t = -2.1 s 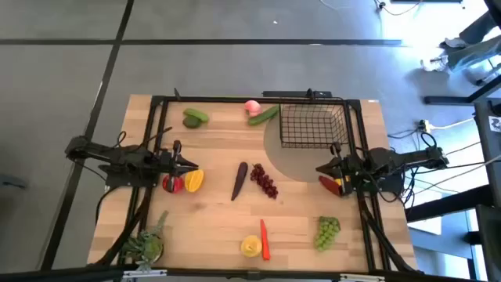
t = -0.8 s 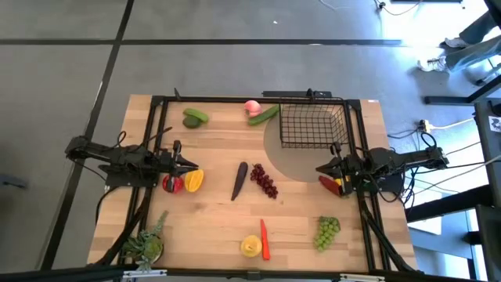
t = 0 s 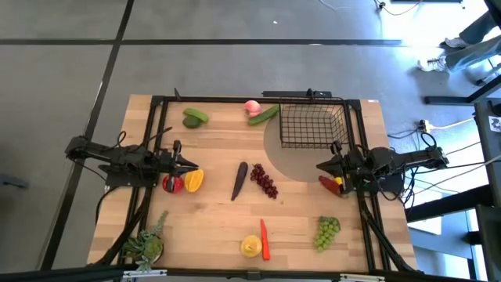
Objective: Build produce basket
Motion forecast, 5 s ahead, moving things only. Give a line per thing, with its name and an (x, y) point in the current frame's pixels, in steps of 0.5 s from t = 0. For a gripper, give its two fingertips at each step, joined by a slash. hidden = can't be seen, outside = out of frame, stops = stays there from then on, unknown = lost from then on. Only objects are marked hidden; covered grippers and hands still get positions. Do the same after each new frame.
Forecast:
robot's left gripper: (198, 167)/(198, 168) (198, 167)/(198, 168) (198, 164)/(198, 166) (192, 154)/(192, 155) (191, 152)/(191, 154) (191, 153)/(192, 154) (191, 155)/(191, 156) (191, 155)/(191, 156) (191, 155)/(192, 156) (191, 155)/(192, 156) (189, 160)/(189, 161)
robot's right gripper: (317, 166)/(317, 166) (320, 144)/(320, 144) (307, 151)/(307, 151) (300, 152)/(300, 152) (296, 163)/(298, 160) (277, 169)/(282, 165) (276, 169)/(280, 164) (277, 170)/(280, 165) (304, 173)/(310, 170) (283, 177)/(285, 172) (277, 193)/(276, 186)

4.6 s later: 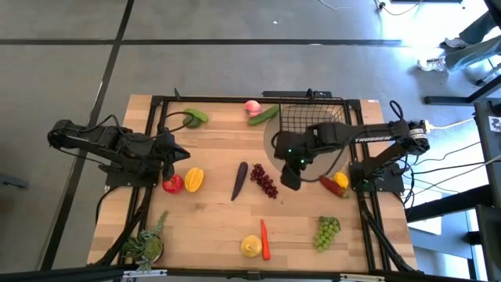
robot's left gripper: (191, 155)/(191, 156) (189, 162)/(189, 163) (187, 169)/(187, 171) stops
robot's right gripper: (281, 179)/(283, 173) (275, 197)/(273, 189) (261, 224)/(260, 216) (257, 246)/(254, 239) (253, 251)/(250, 244) (255, 253)/(251, 245) (254, 250)/(250, 243) (253, 254)/(249, 246) (252, 253)/(248, 246) (250, 251)/(248, 246) (249, 249)/(249, 248)

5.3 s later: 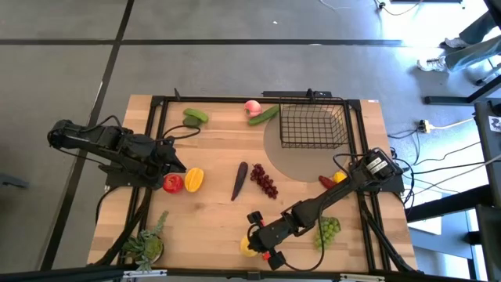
yellow pear: (250, 246) (246, 241) (244, 211) (251, 171) (265, 134) (288, 115) (308, 108) (302, 110) (297, 118) (295, 121) (292, 123)
robot's left gripper: (187, 170)/(187, 172) (186, 173)/(186, 174) (185, 179)/(184, 181) (189, 178)/(189, 179) (206, 162)/(205, 164) (224, 137)/(224, 139) (233, 129)/(233, 131) (232, 125)/(232, 127) (231, 121)/(231, 123) stops
robot's right gripper: (249, 249)/(249, 248) (244, 240)/(244, 240) (244, 208)/(244, 208) (248, 162)/(248, 162) (270, 124)/(270, 124) (291, 93)/(291, 93) (309, 95)/(309, 95) (295, 102)/(295, 102) (294, 110)/(294, 110) (292, 113)/(292, 113) (291, 114)/(292, 114)

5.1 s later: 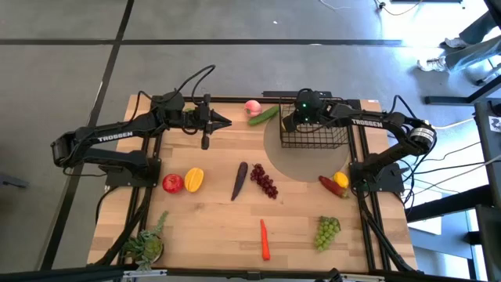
robot's left gripper: (231, 121)/(231, 123) (231, 121)/(231, 123) (231, 123)/(231, 124) (221, 112)/(221, 114) (196, 127)/(196, 128) (172, 152)/(173, 153) (171, 159)/(171, 159) (164, 167)/(168, 170) (168, 178)/(172, 180) stops
robot's right gripper: (290, 115)/(292, 114) (290, 114)/(294, 112) (292, 108)/(296, 106) (285, 115)/(287, 110) (279, 123)/(280, 116) (278, 137)/(278, 130) stops

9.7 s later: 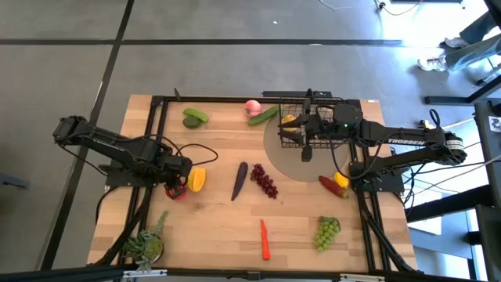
red pomegranate: (175, 190) (176, 189) (177, 187) (180, 178) (189, 161) (218, 139) (257, 121) (280, 119) (290, 126) stops
robot's left gripper: (175, 185)/(176, 188) (174, 187)/(175, 189) (175, 188)/(175, 188) (178, 181)/(178, 181) (185, 159)/(185, 159) (216, 139)/(216, 139) (260, 111)/(260, 111) (284, 118)/(284, 118) (289, 123)/(289, 123) (291, 123)/(291, 123) (291, 127)/(291, 127)
robot's right gripper: (278, 133)/(278, 126) (278, 133)/(278, 126) (278, 133)/(278, 126) (278, 133)/(278, 126) (280, 131)/(281, 124) (293, 116)/(295, 109) (302, 108)/(305, 101) (310, 98)/(314, 92) stops

